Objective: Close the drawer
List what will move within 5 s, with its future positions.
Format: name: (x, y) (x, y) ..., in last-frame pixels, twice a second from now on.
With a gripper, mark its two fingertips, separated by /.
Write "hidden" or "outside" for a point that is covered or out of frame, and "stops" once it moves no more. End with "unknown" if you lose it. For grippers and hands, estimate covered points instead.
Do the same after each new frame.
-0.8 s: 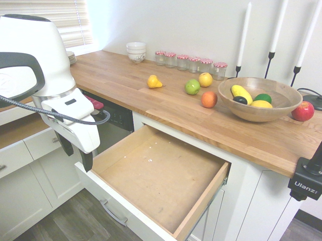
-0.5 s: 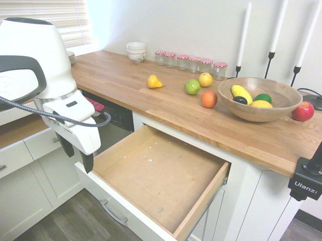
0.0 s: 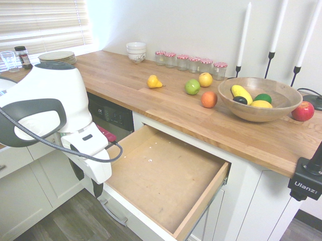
white-fronted wooden drawer: (150, 182) (150, 182) (150, 182) (151, 181) (151, 181) (152, 180) (153, 180) (157, 177) (166, 170) (173, 165) (179, 161)
gripper: (100, 197)/(85, 182) (107, 224)/(93, 207) (113, 239)/(98, 222) (118, 231)/(102, 217) (118, 227)/(105, 215) (115, 223)/(109, 218) (112, 220)/(112, 220) (120, 214)/(120, 214) (134, 199)/(134, 199) (145, 186)/(145, 186) (157, 177)/(157, 177)

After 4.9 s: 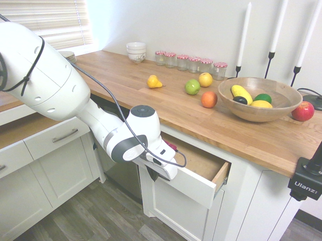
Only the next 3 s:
white-fronted wooden drawer: (179, 161) (183, 158) (186, 156) stops
gripper: (155, 178)/(155, 178) (163, 172)/(163, 172) (168, 164)/(168, 164) (169, 162)/(169, 162) (169, 163)/(169, 163) (155, 171)/(155, 171) (132, 180)/(131, 179)

